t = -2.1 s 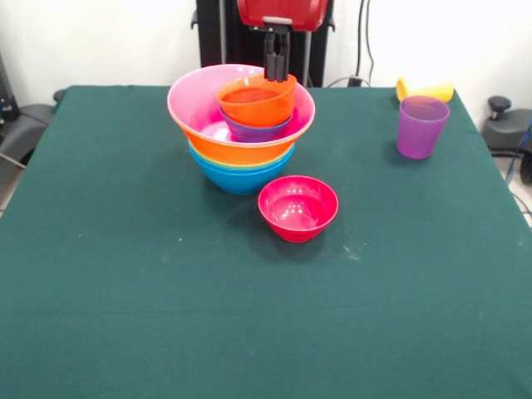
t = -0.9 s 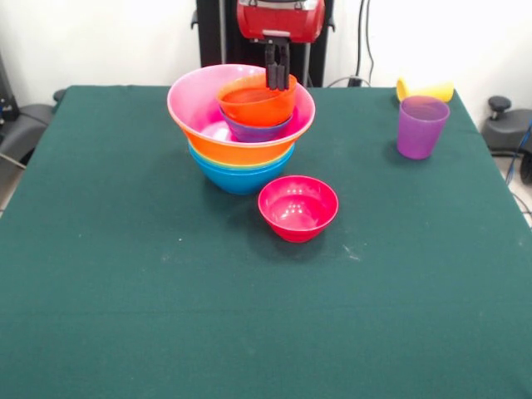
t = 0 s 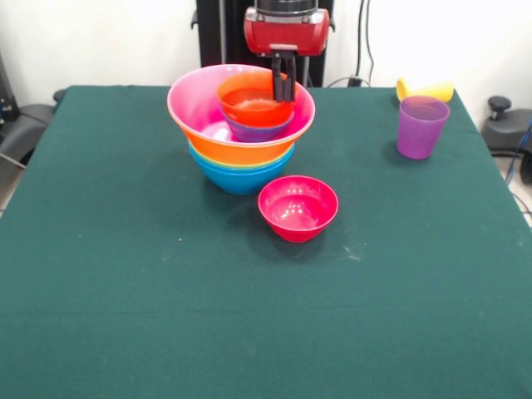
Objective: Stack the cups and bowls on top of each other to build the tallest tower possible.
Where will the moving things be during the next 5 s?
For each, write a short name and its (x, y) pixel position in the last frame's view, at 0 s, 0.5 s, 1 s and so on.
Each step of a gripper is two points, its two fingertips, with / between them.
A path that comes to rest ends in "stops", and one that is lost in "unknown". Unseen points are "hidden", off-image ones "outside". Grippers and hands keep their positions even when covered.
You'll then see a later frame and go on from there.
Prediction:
gripper: (287, 102)/(287, 102) (295, 112)/(295, 112) (288, 98)/(288, 98) (278, 31)/(278, 31) outside outside (389, 10)/(389, 10) (406, 33)/(406, 33) (400, 40)/(400, 40) (392, 42)/(392, 42) (393, 40)/(393, 40)

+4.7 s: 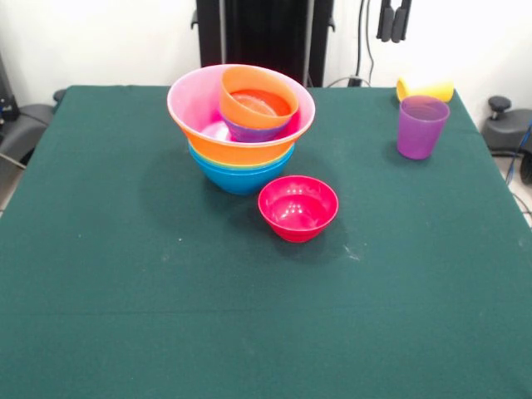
gripper: (394, 41)/(394, 41) (389, 39)/(389, 39) (384, 42)/(384, 42) (381, 49)/(381, 49) (383, 48)/(383, 48) (380, 54)/(380, 54) (369, 79)/(369, 79) (359, 107)/(359, 107) (355, 132)/(355, 132) (352, 128)/(352, 128) (365, 142)/(365, 142)

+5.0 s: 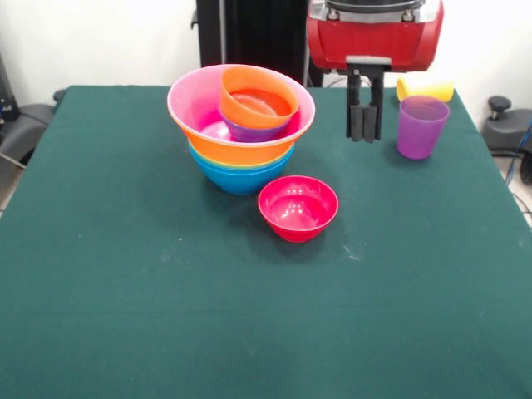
gripper: (365, 142)/(365, 142) (394, 155)/(350, 152) (390, 160)/(345, 156) (358, 182)/(317, 176) (320, 188)/(281, 181) (329, 192)/(290, 187) (356, 201)/(318, 197) (371, 203)/(334, 200) (371, 203)/(336, 200) (374, 211)/(339, 208) (373, 216)/(338, 213)

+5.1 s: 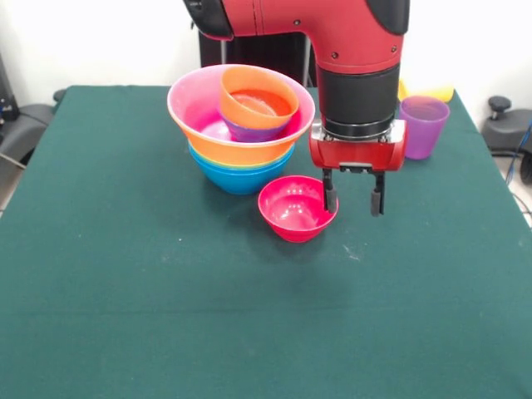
gripper: (372, 216)/(338, 213) (367, 211)/(335, 210) (356, 201)/(325, 199) (347, 197)/(317, 195) (347, 200)/(316, 199) (344, 208)/(314, 206) (345, 208)/(315, 206) (344, 208)/(315, 206) (341, 211)/(312, 209) (338, 215)/(309, 212) (335, 212)/(307, 210)

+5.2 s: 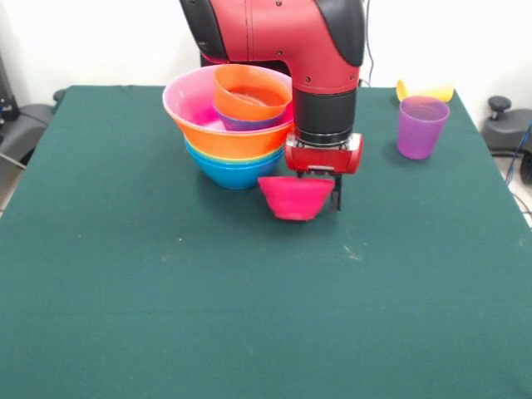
small red bowl: (296, 197) (272, 194) (270, 188) (285, 177) (335, 166) (367, 145) (335, 70) (288, 14) hidden hidden (245, 2)
gripper: (329, 211)/(310, 209) (302, 203)/(302, 203) (303, 199)/(303, 199) (325, 187)/(325, 187) (384, 177)/(384, 177) (409, 149)/(409, 149) (361, 62)/(361, 62) outside outside outside outside

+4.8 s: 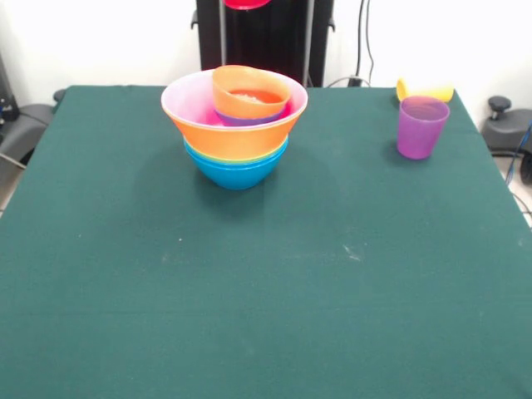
small red bowl: (245, 1) (244, 3) (243, 4) (238, 14) (242, 26) (247, 29) (249, 33) (249, 34) (256, 59) (257, 84) (252, 84)
gripper: outside outside (276, 7)/(276, 7) (274, 29)/(274, 29) (276, 40)/(276, 40) (283, 43)/(283, 43) (284, 49)/(284, 49) (283, 49)/(283, 49) (285, 49)/(280, 48) (297, 50)/(269, 45) (297, 45)/(269, 41)

